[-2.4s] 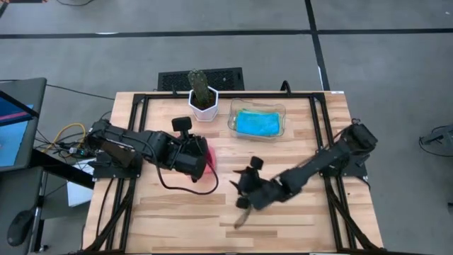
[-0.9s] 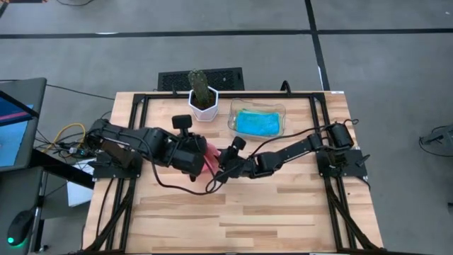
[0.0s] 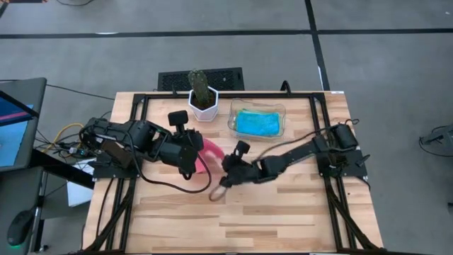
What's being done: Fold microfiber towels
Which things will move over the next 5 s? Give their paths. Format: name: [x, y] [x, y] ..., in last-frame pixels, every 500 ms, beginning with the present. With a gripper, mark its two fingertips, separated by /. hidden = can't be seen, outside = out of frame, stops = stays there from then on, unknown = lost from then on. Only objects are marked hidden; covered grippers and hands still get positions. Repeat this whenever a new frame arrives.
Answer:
pink microfiber towel: [207, 154] [222, 160] [236, 143] [240, 136] [241, 176] [242, 186] [242, 184] stops
robot's left gripper: [200, 139]/[200, 139] [200, 133]/[200, 133] [212, 113]/[212, 113] [212, 120]/[212, 120] [210, 178]/[210, 178] [215, 179]/[215, 179] [217, 169]/[217, 169] [215, 167]/[215, 167] [215, 166]/[215, 167] [215, 163]/[216, 168] [218, 163]/[219, 169]
robot's right gripper: [220, 157]/[221, 156] [250, 169]/[250, 168] [263, 145]/[263, 144] [267, 142]/[267, 142] [265, 199]/[265, 198] [265, 206]/[265, 205] [269, 191]/[269, 190] [268, 183]/[268, 182] [268, 183]/[268, 181] [270, 177]/[270, 174] [272, 175]/[273, 166]

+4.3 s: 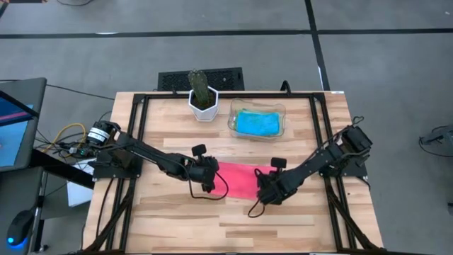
pink microfiber towel: [243, 181] [243, 181] [243, 181] [243, 181] [243, 181] [244, 182] [244, 183] [244, 184] [245, 185] [245, 186] [248, 189]
robot's left gripper: [215, 163]/[216, 166] [215, 162]/[217, 168] [222, 166]/[224, 172] [221, 174]/[223, 179] [219, 188]/[219, 188] [217, 189]/[217, 189] [218, 189]/[218, 189] [221, 189]/[221, 189] [226, 193]/[226, 193] stops
robot's right gripper: [271, 179]/[272, 177] [270, 176]/[271, 169] [271, 173]/[274, 163] [258, 191]/[259, 188] [254, 195]/[254, 193] [257, 199]/[258, 198] [253, 202]/[253, 202] [254, 203]/[254, 202] [265, 208]/[265, 205] [271, 214]/[272, 206] [275, 215]/[275, 209]

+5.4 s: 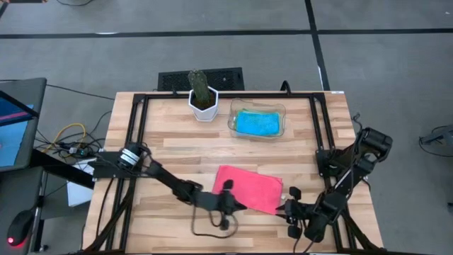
pink microfiber towel: [248, 189] [248, 189] [247, 189] [244, 188] [239, 186] [236, 185] [234, 185] stops
robot's left gripper: [247, 208]/[247, 208] [254, 207]/[254, 207] [252, 206]/[252, 206] [252, 207]/[252, 207] [250, 208]/[250, 208] [244, 208]/[244, 208] [234, 202]/[234, 202] stops
robot's right gripper: [276, 215]/[276, 209] [275, 217]/[276, 210] [275, 213]/[275, 213] [257, 201]/[257, 200] [248, 201]/[248, 200] [243, 201]/[243, 200] [238, 197]/[238, 197] [235, 203]/[235, 202] [233, 203]/[233, 202] [232, 205]/[231, 198] [240, 196]/[241, 192]

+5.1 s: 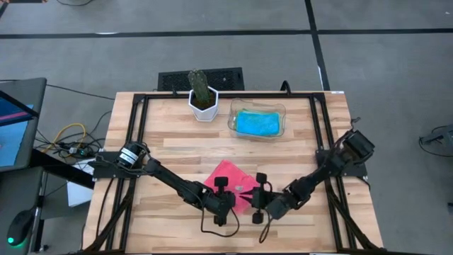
robot's right gripper: [239, 196]/[240, 193] [236, 200]/[236, 198] [233, 200]/[233, 199] [231, 195]/[231, 194] [243, 188]/[243, 188] [243, 188]/[243, 187] [233, 206]/[233, 205] [230, 212]/[230, 211] [240, 193]/[240, 193] [246, 184]/[247, 183] [229, 208]/[229, 207]

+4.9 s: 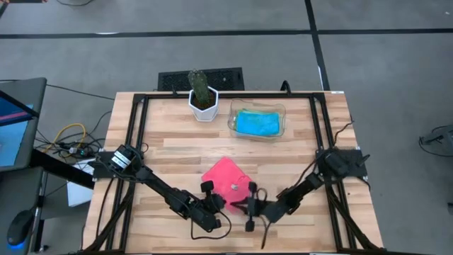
pink microfiber towel: [229, 184] [229, 184] [229, 183] [230, 184] [232, 185] [233, 187] [234, 188] [237, 190] [240, 193] [238, 196] [234, 198]
robot's left gripper: [226, 202]/[226, 202] [226, 202]/[226, 202] [214, 183]/[214, 183] [203, 176]/[205, 178] [207, 183]/[208, 185] [206, 182]/[207, 184] [213, 188]/[213, 188] [220, 190]/[220, 190] [225, 197]/[225, 197] [229, 200]/[229, 200] [230, 205]/[230, 205]
robot's right gripper: [231, 204]/[231, 204] [230, 209]/[230, 208] [231, 210]/[231, 210] [230, 210]/[230, 208] [230, 211]/[230, 209] [230, 212]/[231, 210] [231, 206]/[231, 204] [233, 206]/[234, 204] [235, 206]/[235, 205] [238, 210]/[239, 209] [229, 211]/[230, 210]

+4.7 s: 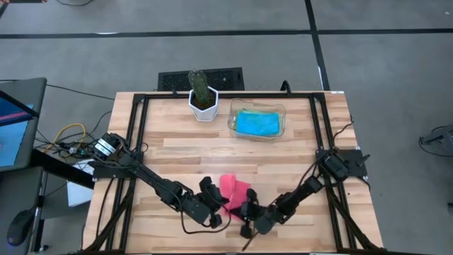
robot's left gripper: [229, 201]/[229, 201] [232, 205]/[232, 205] [235, 209]/[235, 209] [235, 209]/[235, 209] [235, 210]/[235, 210] [237, 210]/[237, 211] [236, 208]/[237, 216] [231, 200]/[232, 206] [228, 202]/[228, 203] [230, 206]/[230, 206] [232, 204]/[232, 204]
robot's right gripper: [232, 212]/[232, 211] [229, 211]/[229, 210] [227, 210]/[228, 209] [228, 211]/[228, 209] [239, 217]/[240, 213] [245, 214]/[246, 210] [245, 208]/[246, 204] [236, 220]/[236, 217] [235, 217]/[235, 216] [245, 184]/[245, 183] [239, 191]/[239, 190]

